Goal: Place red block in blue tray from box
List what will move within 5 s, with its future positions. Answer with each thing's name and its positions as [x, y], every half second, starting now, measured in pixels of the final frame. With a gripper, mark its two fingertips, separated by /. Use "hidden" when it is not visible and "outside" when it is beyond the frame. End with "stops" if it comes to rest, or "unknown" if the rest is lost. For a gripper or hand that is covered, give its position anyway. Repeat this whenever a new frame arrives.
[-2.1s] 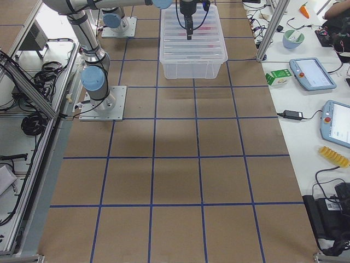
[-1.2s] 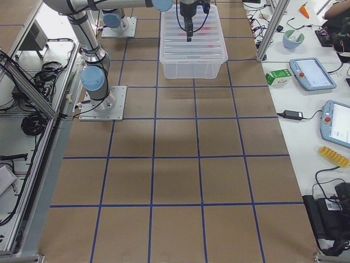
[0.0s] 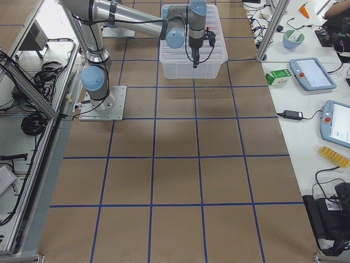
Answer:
clear plastic box lid: [192, 33] [193, 37] [194, 42] [194, 46] [194, 50] [194, 53] stops
robot's left gripper: outside outside outside outside outside outside outside outside/[184, 5] [182, 12]/[182, 18] [180, 17]/[181, 24] [180, 23]/[181, 29]
robot's right gripper: [193, 57]/[195, 68] [196, 62]/[197, 72] [197, 68]/[199, 79] [199, 76]/[200, 86] [199, 84]/[200, 96] [199, 86]/[200, 98] [202, 66]/[203, 79] [195, 38]/[196, 49] [191, 33]/[191, 44] stops

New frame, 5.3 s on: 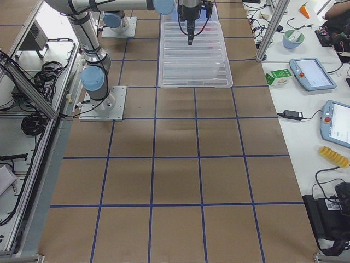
clear plastic box lid: [194, 54] [194, 54] [194, 54] [194, 54] [194, 54] [194, 54] [194, 54] [194, 54] [194, 52] [194, 50] [193, 43]
robot's left gripper: [181, 25]/[182, 32] [184, 29]/[184, 36] [184, 34]/[184, 37] [187, 28]/[187, 30] [195, 8]/[195, 10] outside [190, 5]/[191, 6] [188, 11]/[189, 12] [191, 4]/[191, 8] outside outside
robot's right gripper: [191, 34]/[191, 45] [191, 33]/[191, 44] [191, 33]/[191, 44] [192, 33]/[191, 44] [192, 33]/[191, 44] [196, 42]/[196, 53] [196, 70]/[198, 84] [193, 88]/[196, 101] [193, 92]/[195, 106] [193, 87]/[195, 101] [194, 77]/[196, 90]

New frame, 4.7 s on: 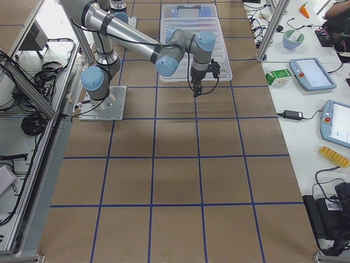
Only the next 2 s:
clear plastic box lid: [194, 49] [193, 40] [193, 35] stops
robot's right gripper: [193, 84]/[196, 97] [194, 73]/[195, 86] [192, 65]/[194, 77] [193, 62]/[195, 74] [197, 46]/[199, 57]

